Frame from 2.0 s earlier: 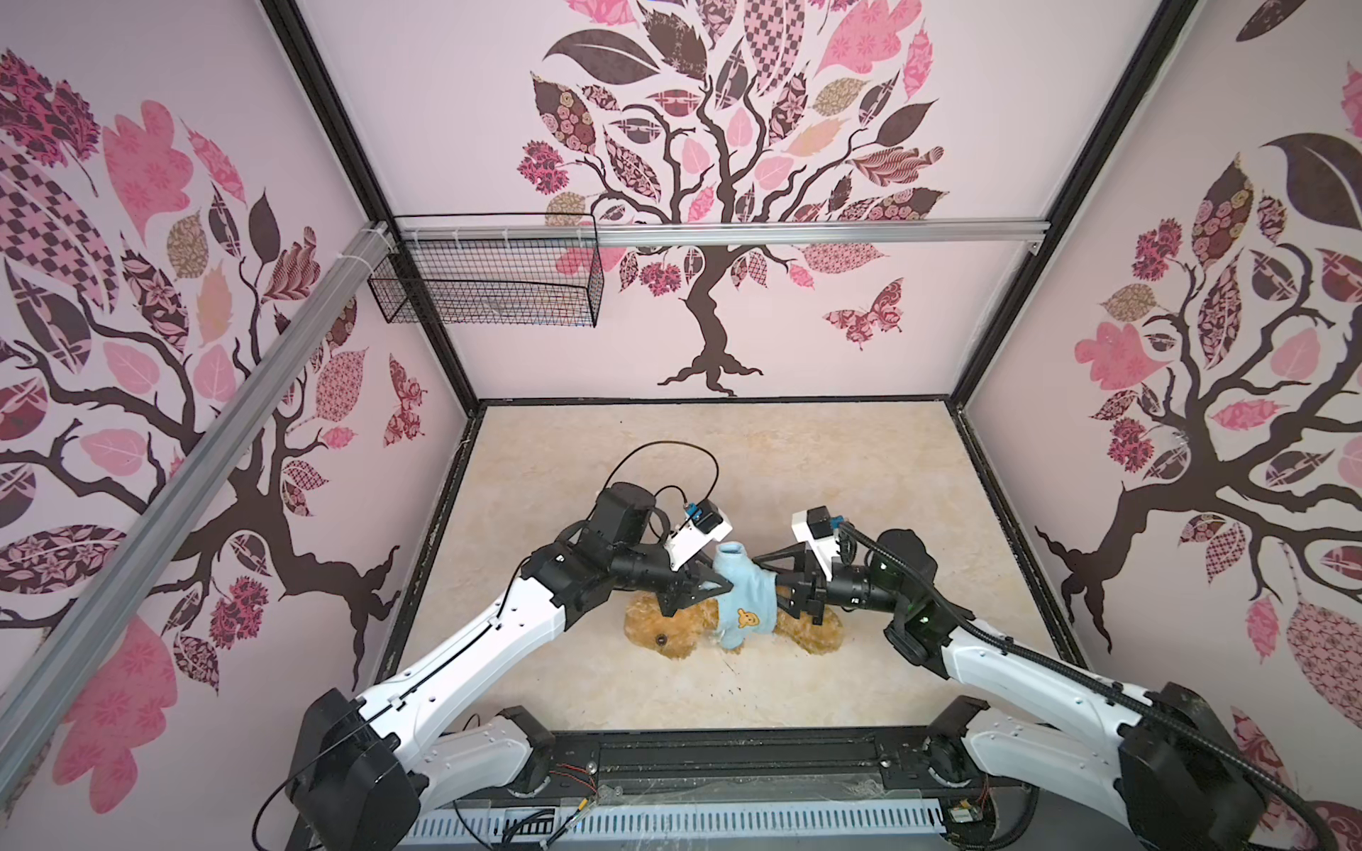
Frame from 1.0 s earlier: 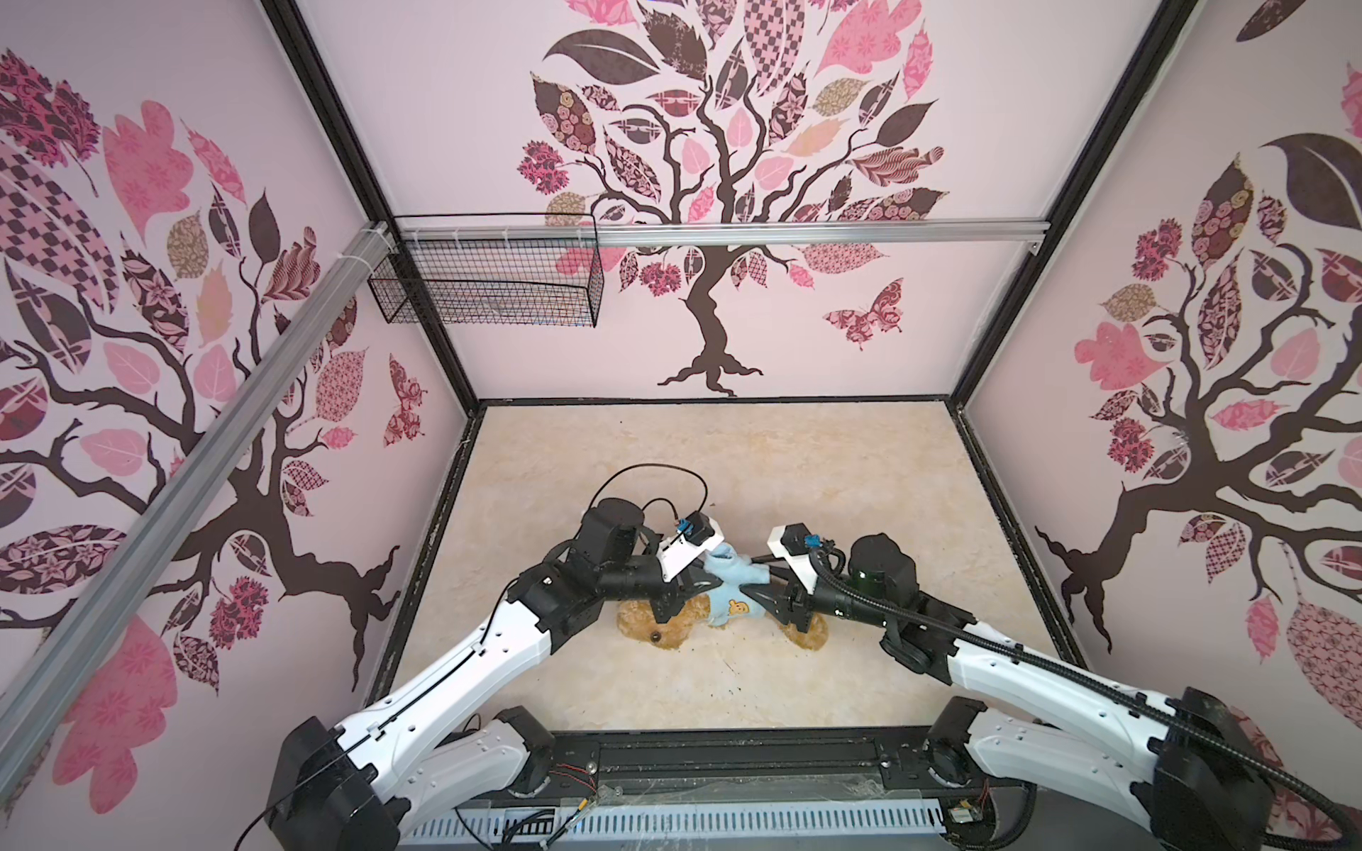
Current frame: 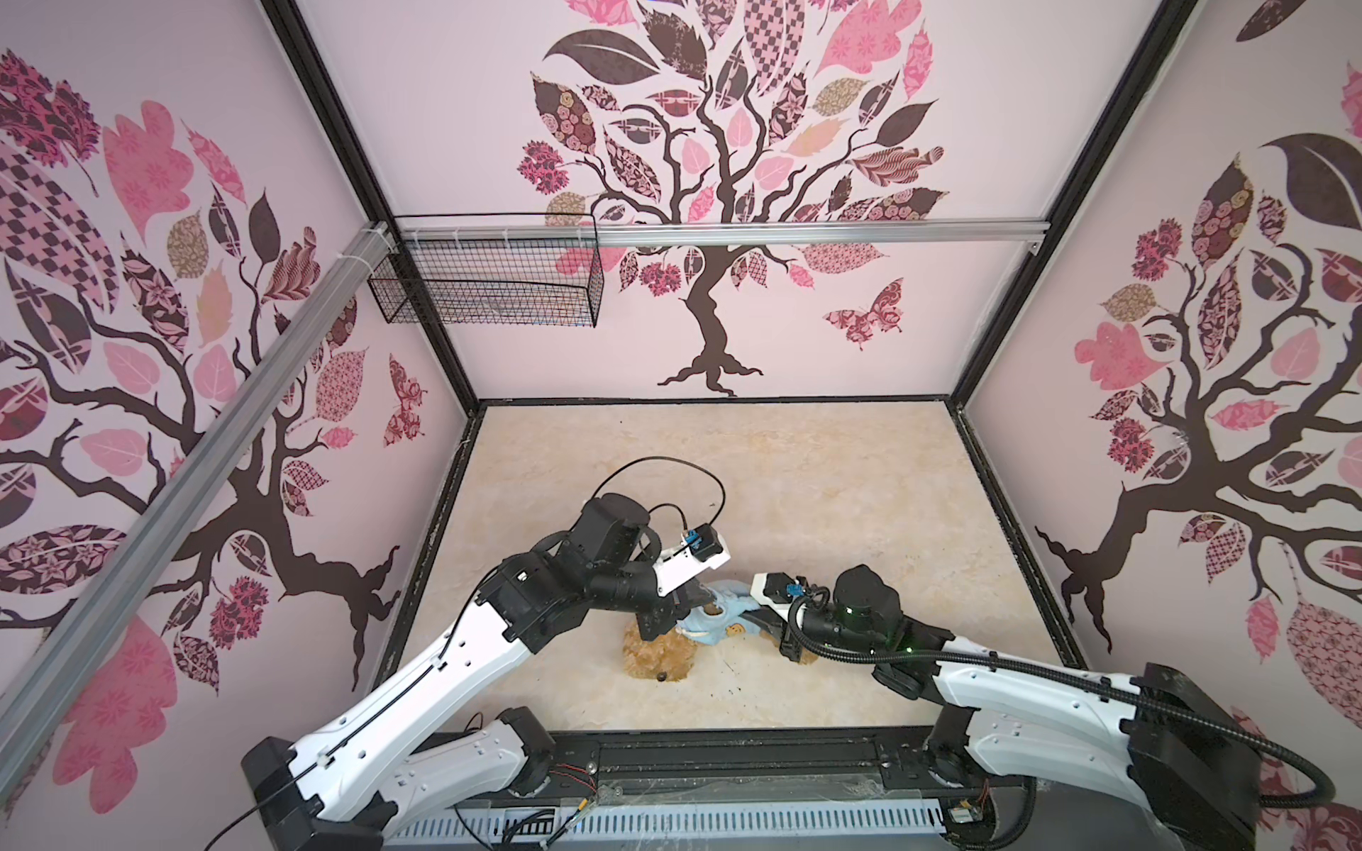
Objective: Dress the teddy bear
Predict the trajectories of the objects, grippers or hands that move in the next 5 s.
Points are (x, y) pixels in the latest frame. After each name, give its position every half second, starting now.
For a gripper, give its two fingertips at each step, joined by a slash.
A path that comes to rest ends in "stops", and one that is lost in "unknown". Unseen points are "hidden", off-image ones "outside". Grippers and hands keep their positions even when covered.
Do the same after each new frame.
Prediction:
robot's left gripper: (711, 597)/(711, 599) (711, 603)/(711, 605) (721, 599)/(723, 611) (719, 600)/(722, 620) (729, 611)/(729, 614) (724, 586)/(725, 588) (715, 591)/(717, 598) (718, 596)/(719, 603) (714, 612)/(715, 617) (724, 609)/(727, 629) (727, 597)/(731, 615)

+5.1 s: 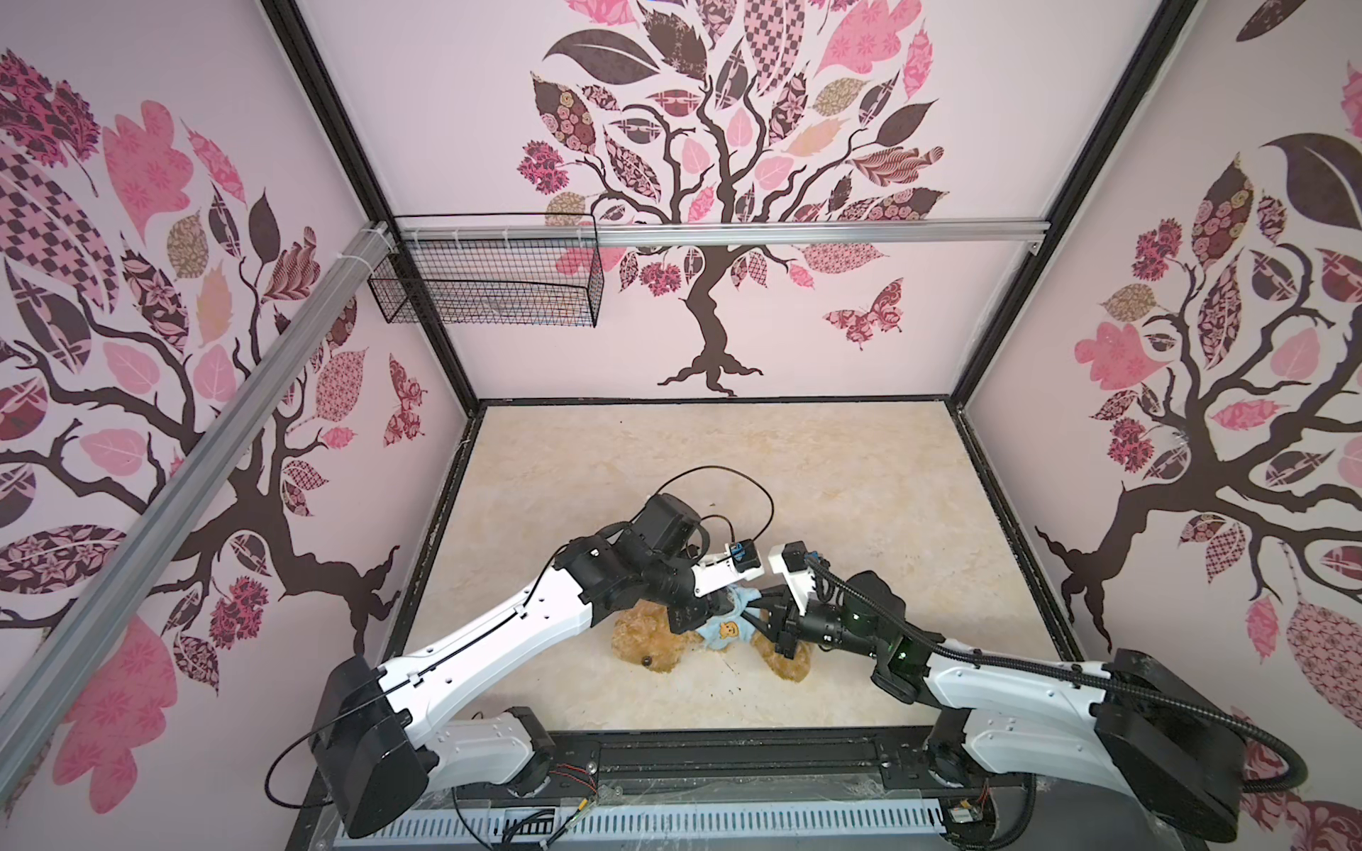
robot's left gripper: (730, 597)/(733, 610) (722, 571)/(723, 572) (710, 563)/(711, 564) (710, 593)/(716, 605) (718, 591)/(725, 612) (735, 602)/(736, 603) (724, 559)/(725, 559) (707, 583)/(716, 597) (725, 584)/(733, 603) (727, 601)/(729, 605) (709, 555)/(710, 556)
robot's right gripper: (731, 605)/(732, 601) (747, 590)/(748, 586) (747, 588)/(749, 584) (744, 610)/(746, 606) (743, 612)/(745, 607) (745, 609)/(747, 604) (765, 588)/(767, 584) (751, 606)/(753, 601) (744, 611)/(746, 606) (744, 611)/(746, 606) (753, 589)/(756, 586)

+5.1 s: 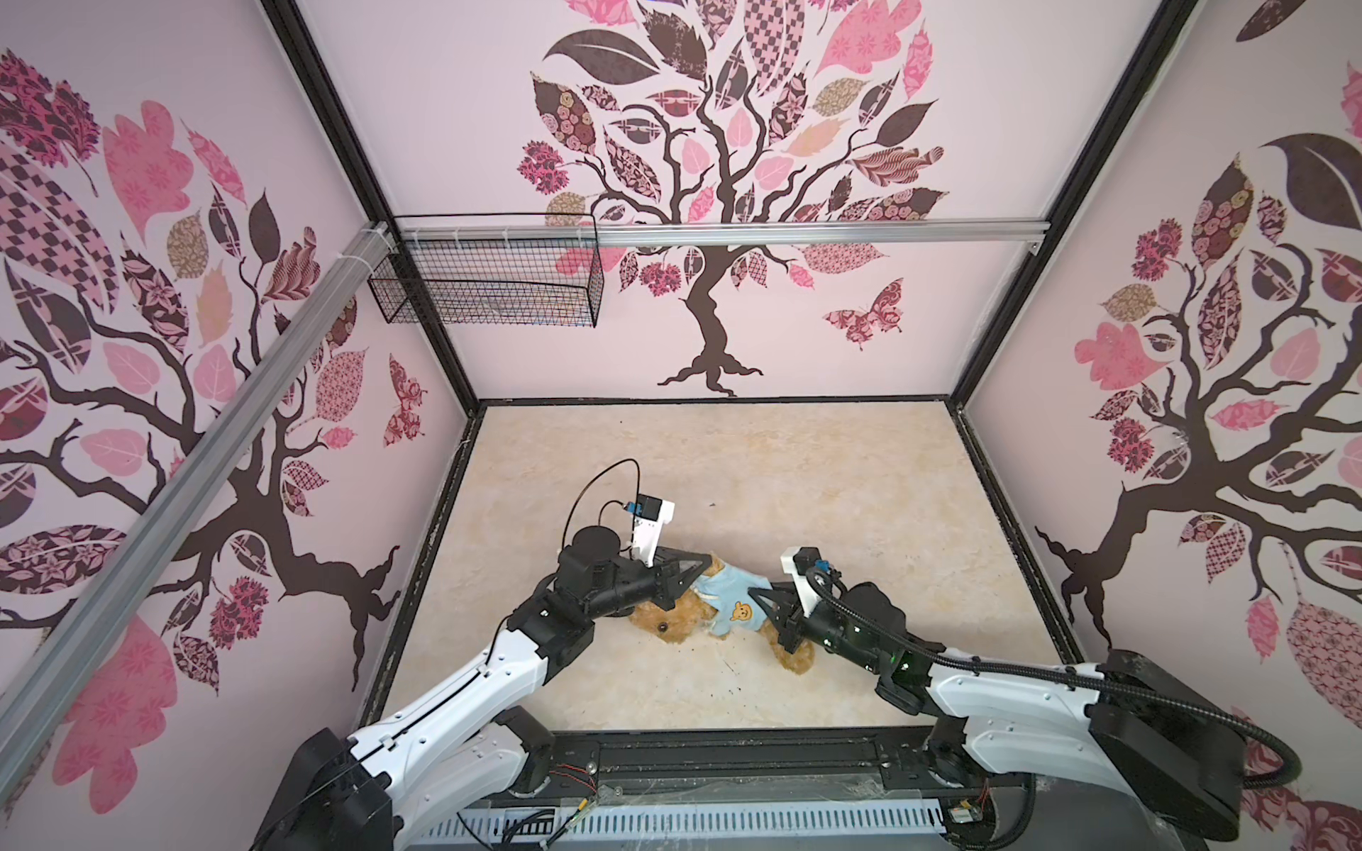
robot's left gripper: (708, 558)/(709, 558) (705, 577)/(706, 578) (709, 585)/(710, 586) (683, 551)/(684, 552) (692, 556)/(693, 557) (699, 561)/(699, 562) (706, 548)/(707, 548) (697, 547)/(704, 551) (715, 551)/(728, 563) (720, 545)/(722, 545) (716, 542)/(717, 542)
robot's right gripper: (751, 589)/(754, 586) (743, 593)/(763, 560) (728, 581)/(732, 574) (752, 569)/(754, 568) (741, 572)/(758, 552) (698, 592)/(713, 560) (699, 584)/(712, 565) (709, 580)/(713, 573) (707, 583)/(712, 576) (720, 561)/(734, 548) (760, 538)/(782, 525)

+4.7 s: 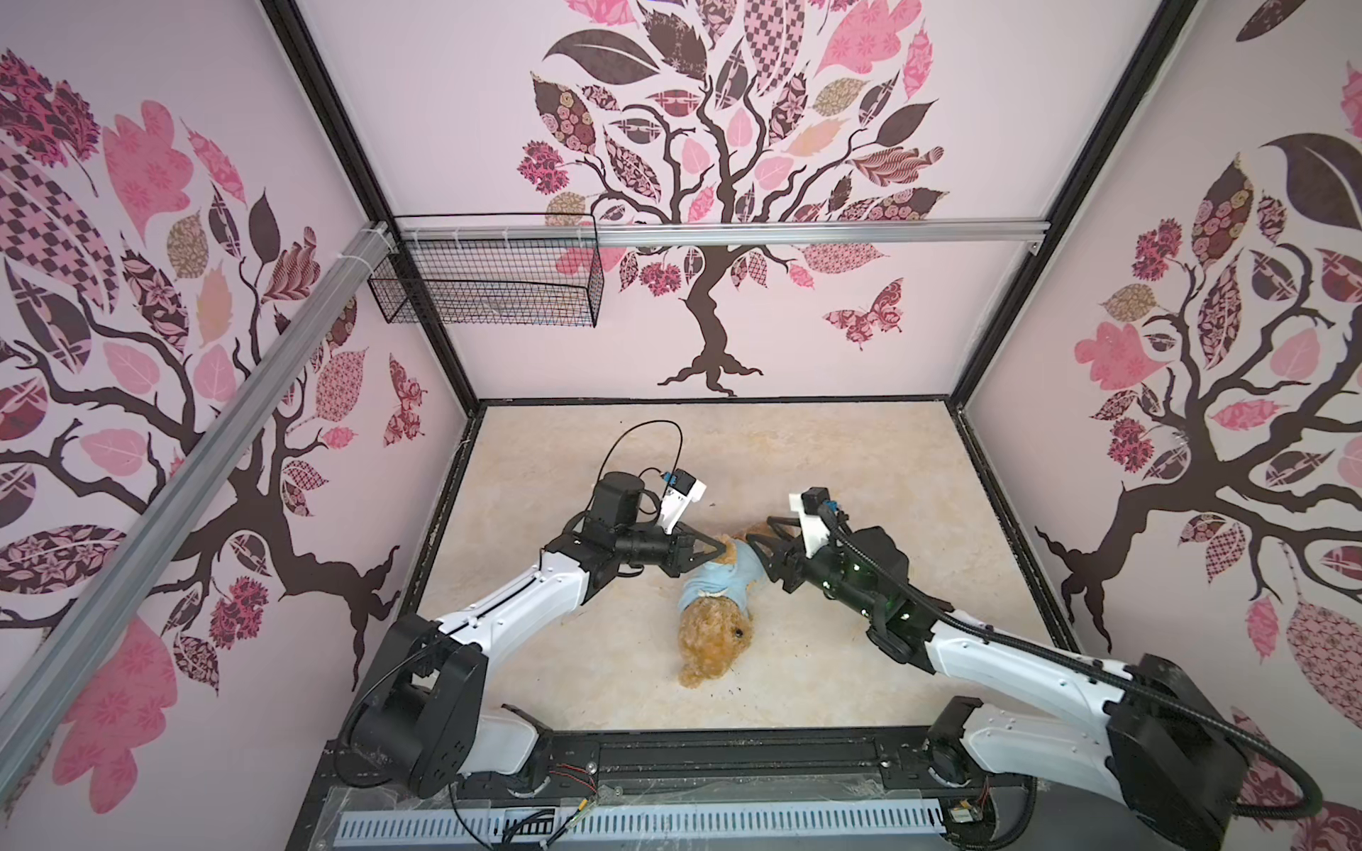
brown teddy bear: (721, 596) (720, 591) (723, 583) (730, 579) (732, 579) (736, 577) (739, 575) (739, 574) (739, 573) (744, 566) (746, 562)
light blue shirt: (719, 577) (716, 577) (724, 575) (734, 577) (736, 579) (743, 577) (749, 575) (746, 575) (744, 575) (748, 568) (752, 563)
robot's left gripper: (722, 548)/(723, 548) (714, 542)/(715, 543) (704, 534)/(705, 534) (668, 530)/(690, 531) (645, 569)/(676, 565) (675, 581)/(676, 580) (671, 570)/(673, 569) (678, 563)/(679, 563) (681, 554)/(682, 554) (683, 544)/(685, 543) (684, 541)/(685, 541)
robot's right gripper: (745, 537)/(766, 522) (747, 548)/(764, 538) (753, 557)/(754, 556) (759, 556)/(760, 556) (756, 553)/(757, 554) (758, 553)/(759, 553) (779, 547)/(782, 547) (746, 552)/(757, 545) (713, 583)/(717, 580) (755, 546)/(765, 542) (773, 570)/(782, 568)

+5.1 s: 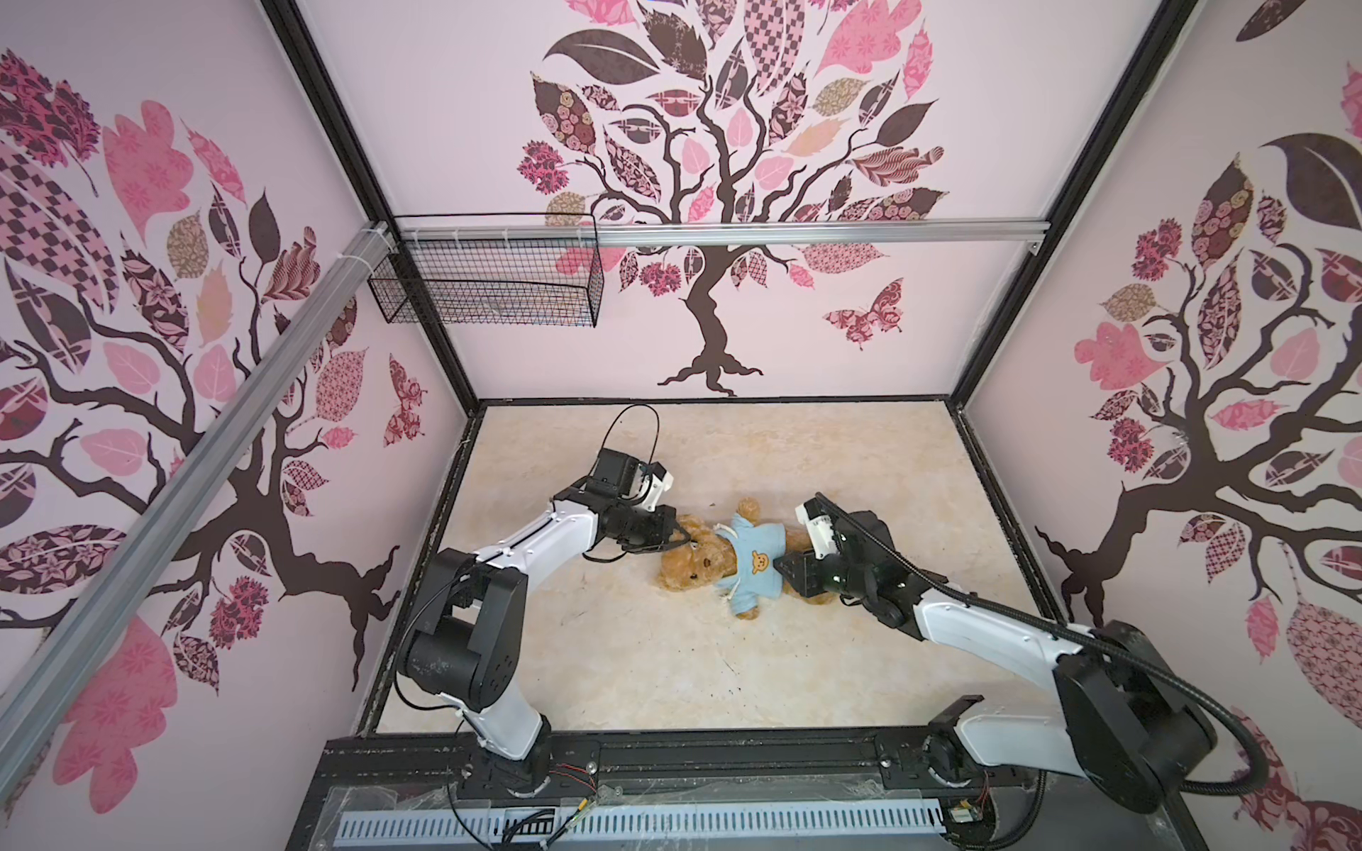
brown teddy bear: (747, 562) (745, 562) (742, 556) (741, 551) (741, 551) (745, 547) (732, 506) (726, 560) stops
light blue shirt: (753, 562) (751, 562) (749, 556) (748, 551) (748, 551) (749, 547) (736, 508) (726, 562) (720, 560) stops
robot's left gripper: (685, 539)/(686, 539) (684, 540)/(686, 539) (680, 536)/(682, 536) (648, 504)/(678, 503) (659, 531)/(690, 522) (688, 519)/(689, 518) (678, 473)/(680, 473) (684, 506)/(686, 506) (690, 490)/(709, 489) (613, 442)/(655, 442) (514, 518)/(571, 505)
robot's right gripper: (773, 564)/(782, 562) (760, 583)/(768, 581) (779, 548)/(792, 545) (768, 511)/(787, 509) (769, 524)/(790, 523) (777, 511)/(801, 510) (797, 485)/(824, 482) (790, 518)/(813, 517) (755, 597)/(767, 594) (782, 533)/(815, 525) (850, 506)/(905, 508)

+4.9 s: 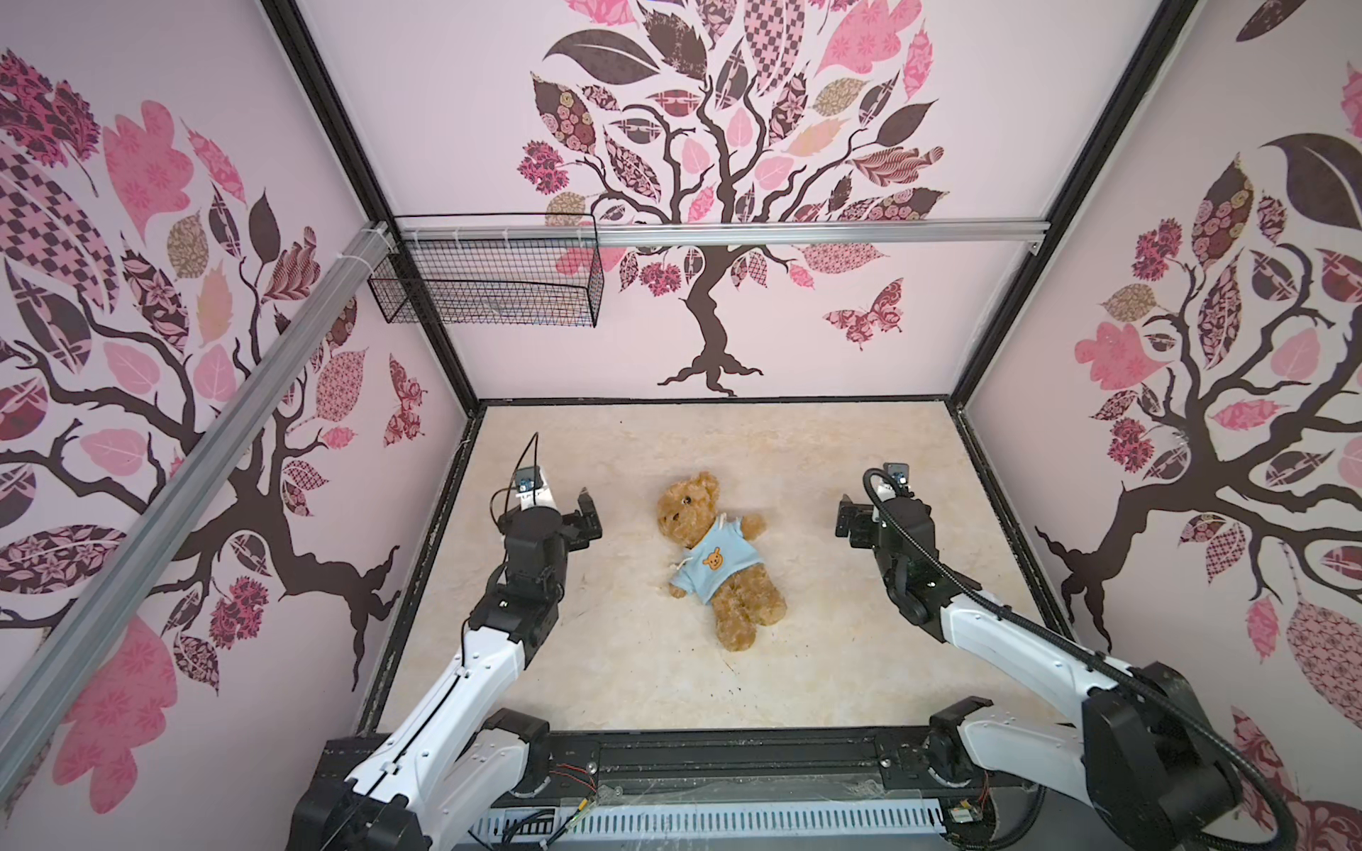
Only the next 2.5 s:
robot's left gripper: (530, 502)/(586, 490) (526, 532)/(578, 528) (523, 521)/(573, 515) stops
robot's right gripper: (844, 497)/(899, 499) (861, 518)/(915, 520) stops

